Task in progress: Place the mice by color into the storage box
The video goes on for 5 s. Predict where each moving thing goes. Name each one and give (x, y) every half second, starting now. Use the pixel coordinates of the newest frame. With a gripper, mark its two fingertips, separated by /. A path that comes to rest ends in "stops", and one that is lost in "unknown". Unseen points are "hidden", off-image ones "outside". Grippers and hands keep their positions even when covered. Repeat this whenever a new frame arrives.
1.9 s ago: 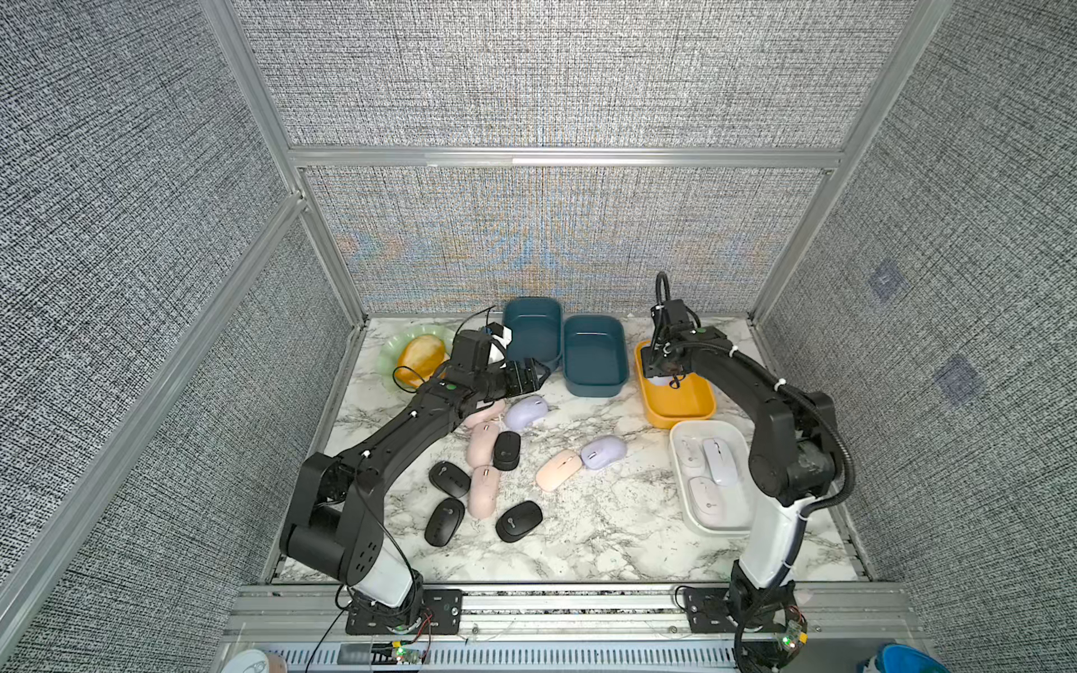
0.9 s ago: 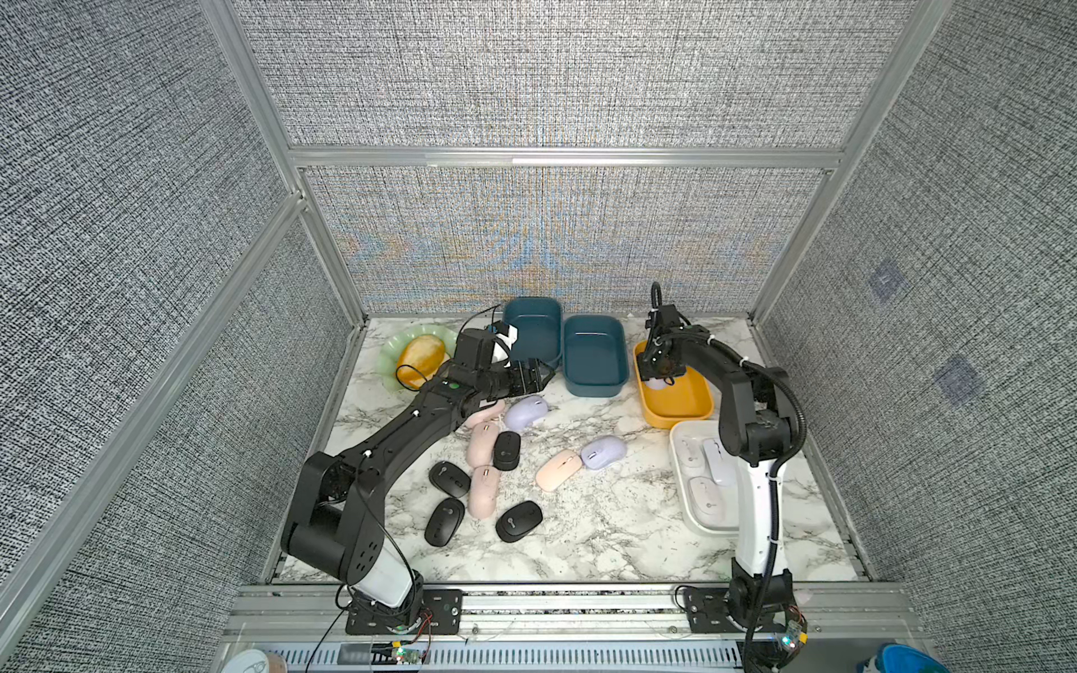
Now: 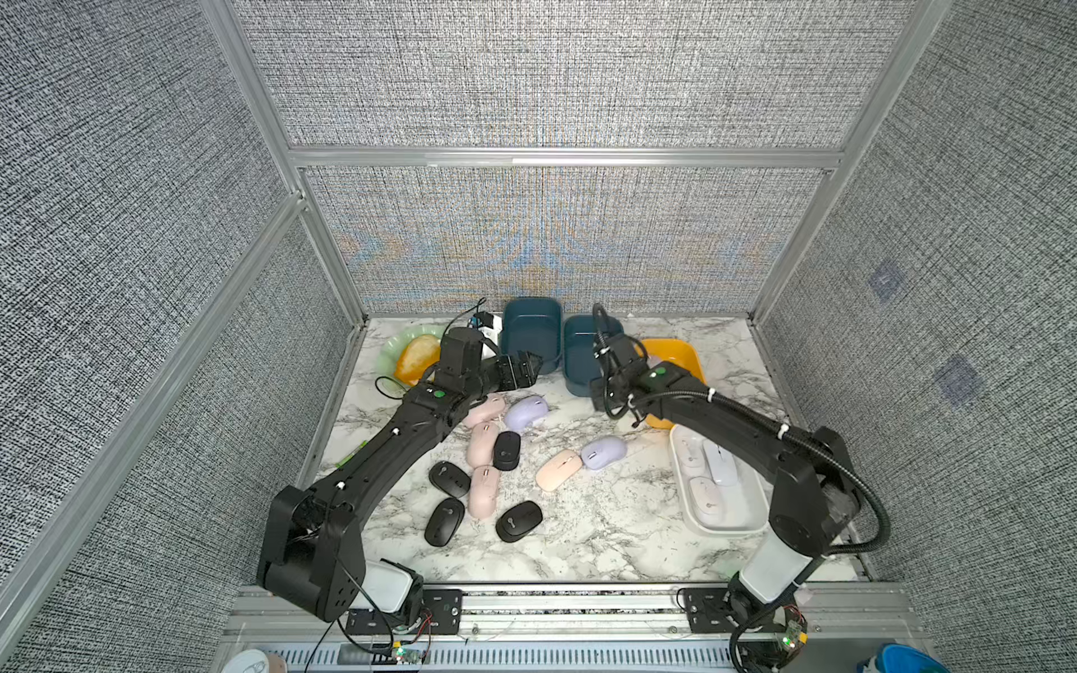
purple mouse: (602, 451) hidden hidden hidden hidden hidden hidden (644, 378) (686, 373) stops
left gripper: (533, 357)/(538, 372) (520, 352)/(526, 367) (510, 349)/(517, 364) (515, 351)/(521, 366) (520, 352)/(525, 367) (522, 352)/(527, 367) (523, 352)/(528, 368) (534, 357)/(539, 372) (547, 364)/(551, 379) stops
right gripper: (594, 397)/(614, 412) (587, 432)/(607, 452) (582, 462)/(601, 487) (586, 446)/(602, 467) (586, 429)/(602, 448) (586, 429)/(602, 448) (593, 409)/(613, 424) (633, 379)/(657, 386) (671, 371)/(698, 372) stops

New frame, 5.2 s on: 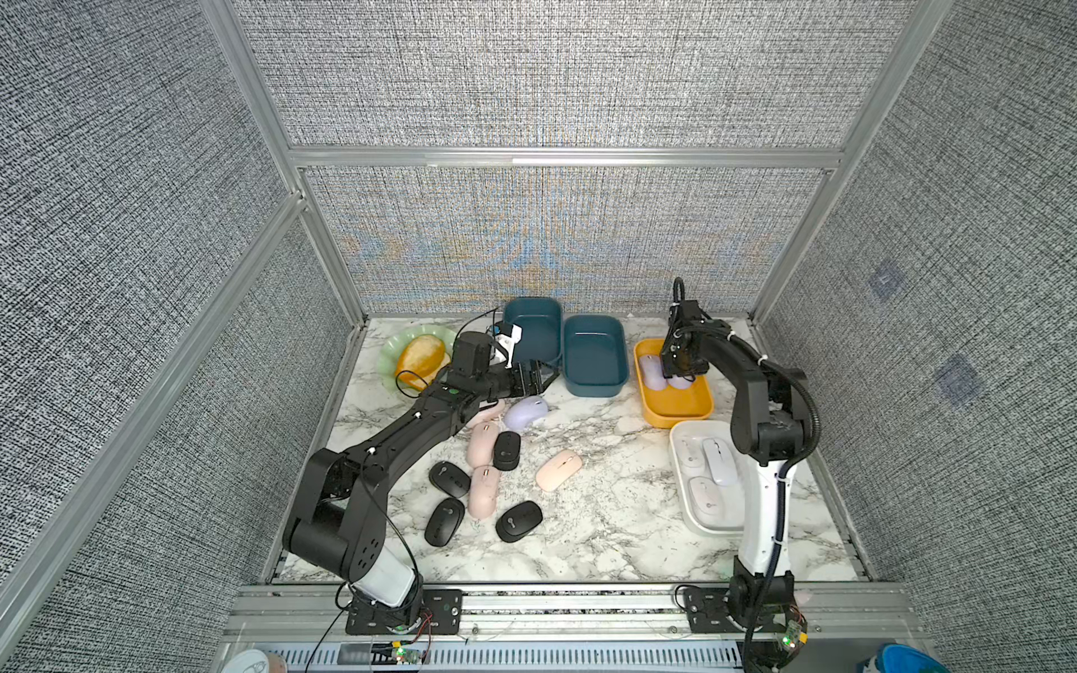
left gripper: (550, 365)/(554, 380) (549, 362)/(552, 379) (522, 352)/(527, 368) (462, 344)/(472, 359) (456, 342)/(466, 357) (456, 342)/(466, 357) (469, 344)/(479, 359) (484, 345)/(494, 360) (488, 345)/(497, 360) (494, 346)/(503, 361) (510, 350)/(517, 365)
right gripper: (665, 372)/(692, 372) (663, 370)/(695, 370) (654, 359)/(687, 361) (549, 398)/(569, 418) (512, 405)/(532, 425) (502, 412)/(521, 433) (520, 420)/(536, 442) (527, 421)/(542, 442) (530, 421)/(546, 441) (540, 419)/(556, 438) (574, 409)/(592, 422)

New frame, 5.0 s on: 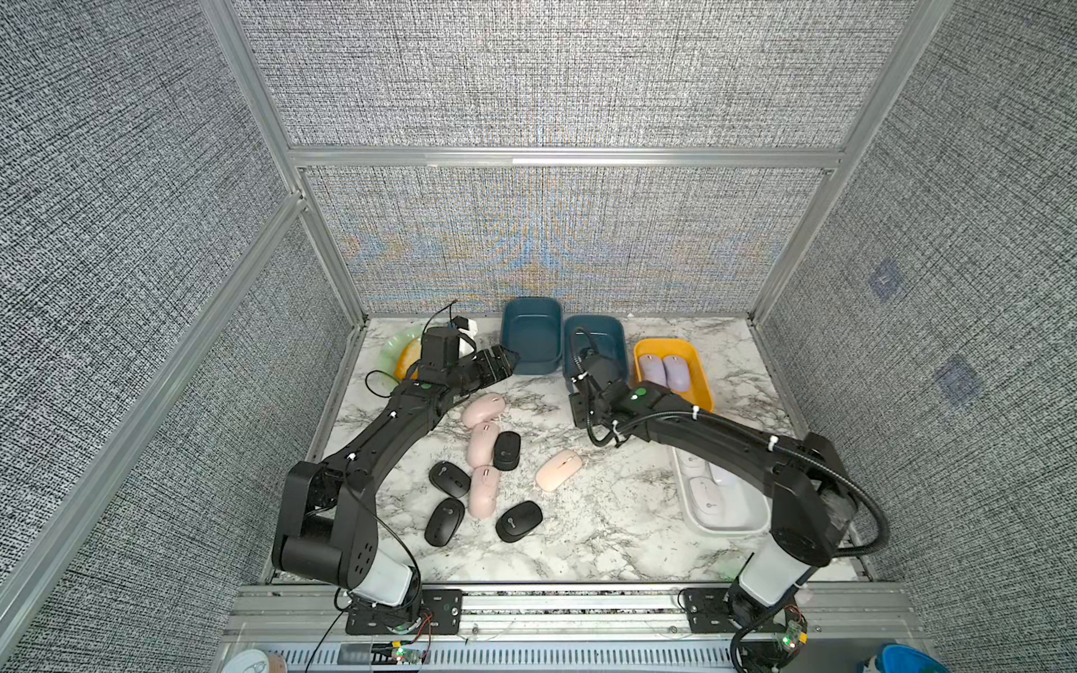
purple mouse: (653, 372) (653, 372) (653, 372) (650, 371) (650, 370) hidden hidden hidden hidden (656, 343) (656, 343)
purple mouse: (676, 374) hidden hidden hidden hidden hidden (676, 363) hidden (680, 347) stops
purple mouse: hidden hidden (670, 395) (667, 400) (664, 401) hidden hidden hidden hidden (663, 367) (663, 367)
yellow storage box: (671, 380) (671, 380) (671, 380) (669, 381) (669, 382) (670, 382) (669, 377) (671, 360) stops
left gripper: (510, 350)/(517, 365) (515, 353)/(521, 368) (520, 355)/(525, 370) (522, 356)/(527, 371) (524, 357)/(529, 372) (525, 357)/(530, 372) (525, 357)/(530, 372) (525, 357)/(530, 372) (525, 357)/(530, 372) (552, 368)/(555, 384) (554, 368)/(557, 385)
right gripper: (574, 409)/(592, 422) (616, 401)/(639, 409) (655, 394)/(683, 397) (651, 399)/(682, 402) (652, 393)/(685, 397) (645, 409)/(669, 412) (638, 416)/(654, 420) (646, 397)/(660, 400) (641, 392)/(661, 395) (666, 458)/(682, 468) (660, 463)/(671, 471)

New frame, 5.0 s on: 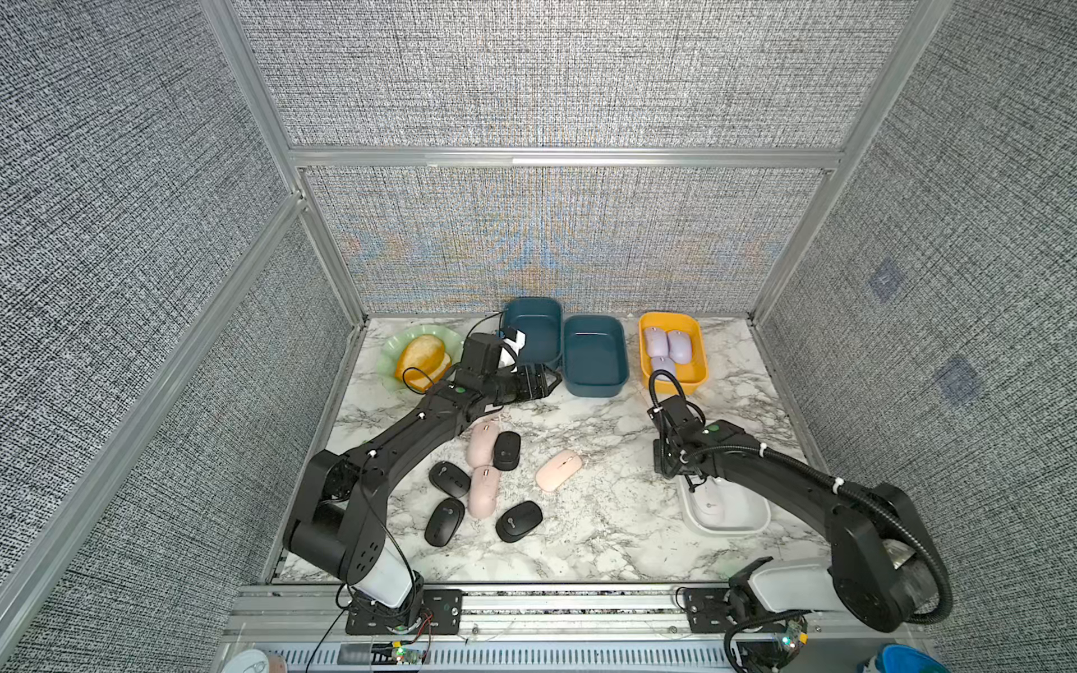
white storage box: (719, 476) (709, 473) (701, 465) (696, 449) (689, 438) stops
white mouse: hidden hidden (706, 452) (701, 438) (694, 427) stops
white mouse: (707, 498) (698, 495) (691, 486) (685, 469) (678, 458) (673, 454) (673, 454) (673, 454) (673, 454) (673, 454) hidden
teal storage box: (594, 355) (594, 355) (594, 355) (594, 355) (594, 355) (594, 355) (594, 355) (593, 358) (594, 372) (598, 391) (599, 395)
left gripper: (554, 368)/(557, 385) (554, 368)/(557, 385) (554, 368)/(557, 385) (554, 368)/(557, 385) (553, 368)/(556, 384) (549, 366)/(552, 381) (540, 360)/(545, 375) (537, 358)/(542, 374) (537, 358)/(542, 374) (537, 360)/(542, 375) (511, 349)/(518, 364)
right gripper: (660, 463)/(671, 471) (651, 458)/(662, 467) (644, 449)/(655, 457) (640, 431)/(651, 438) (633, 416)/(645, 422) (624, 396)/(639, 401) (614, 363)/(635, 370) (615, 367)/(629, 371) (617, 389)/(629, 392) (620, 409)/(632, 413) (566, 438)/(584, 457)

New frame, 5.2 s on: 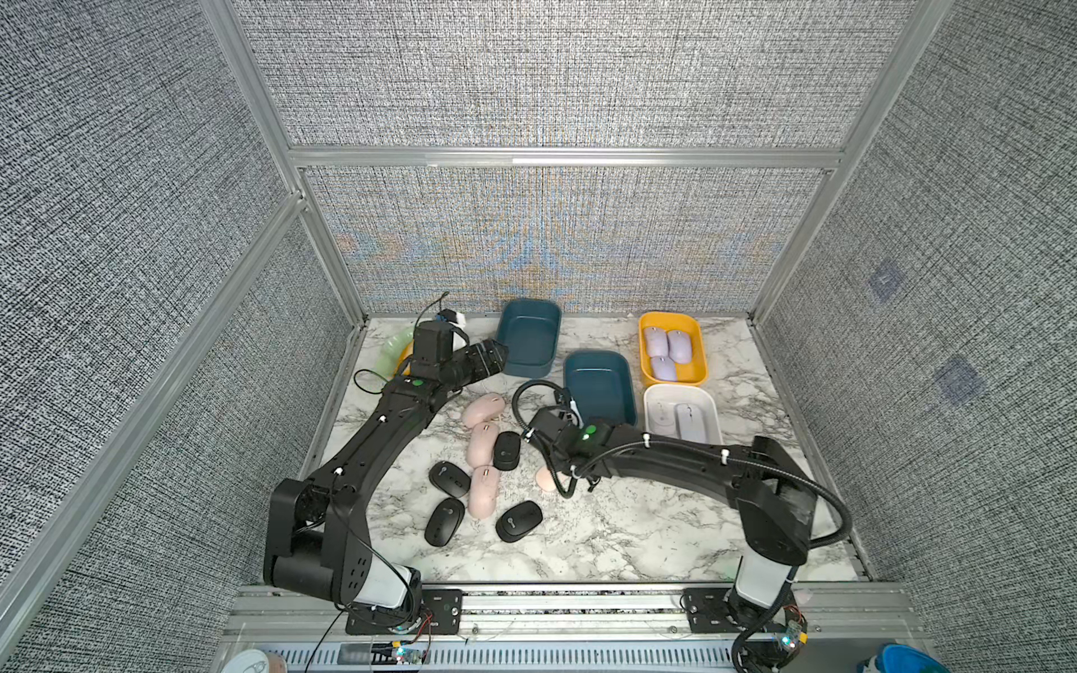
peach-pink mouse: (559, 469) hidden hidden hidden hidden hidden hidden (597, 402) (588, 391) stops
left gripper: (498, 343)/(507, 358) (487, 342)/(496, 357) (487, 343)/(496, 358) (501, 348)/(508, 363) (514, 352)/(521, 368) (526, 357)/(532, 372) (547, 365)/(551, 380) (549, 363)/(554, 379) (547, 362)/(552, 377) (545, 361)/(550, 376) (524, 355)/(530, 370)
right gripper: (538, 451)/(560, 476) (528, 469)/(550, 492) (542, 481)/(560, 503) (543, 478)/(561, 499) (542, 474)/(559, 495) (560, 446)/(583, 461) (587, 418)/(613, 423) (584, 402)/(610, 403) (576, 391)/(601, 391) (573, 385)/(599, 385) (566, 391)/(593, 397)

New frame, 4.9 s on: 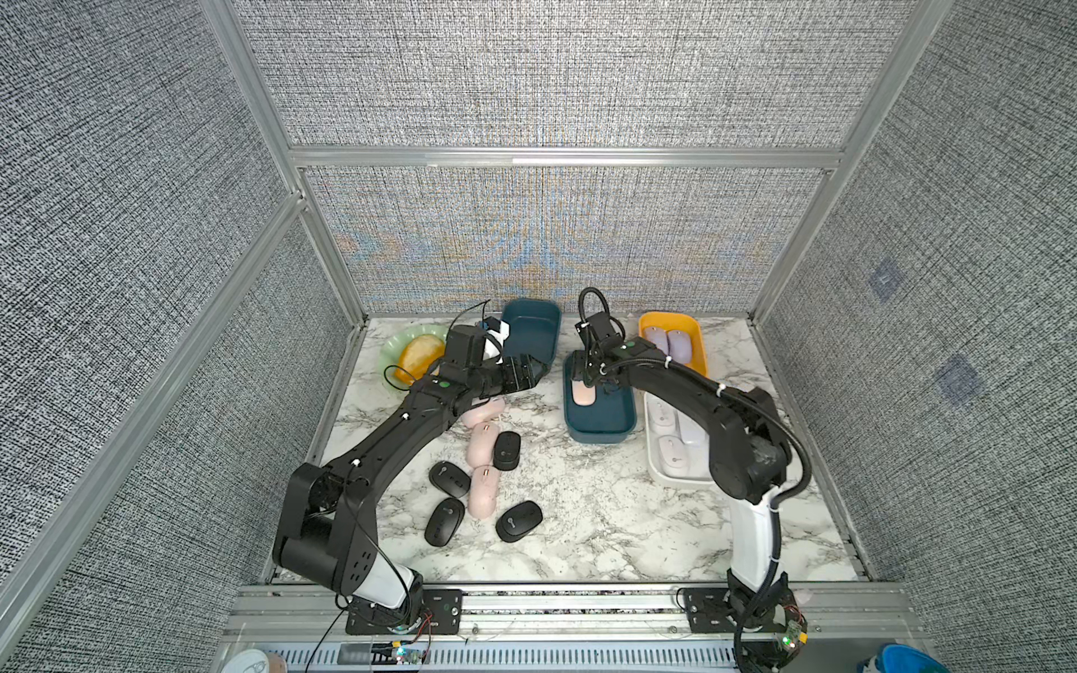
pink mouse: (485, 491) (485, 491) hidden hidden hidden hidden hidden hidden hidden (591, 388) (592, 387)
left gripper: (537, 358)/(542, 374) (475, 342)/(483, 357) (470, 342)/(480, 357) (473, 343)/(483, 357) (475, 343)/(485, 357) (475, 343)/(485, 357) (475, 343)/(485, 357) (477, 342)/(487, 357) stops
right gripper: (576, 375)/(604, 379) (527, 454)/(550, 473) (472, 482)/(501, 499) (465, 486)/(495, 503) (471, 485)/(496, 498) (471, 485)/(496, 498) (482, 488)/(505, 501) (555, 436)/(578, 446) (591, 394)/(614, 397) (579, 388)/(604, 390) (579, 387)/(606, 389)

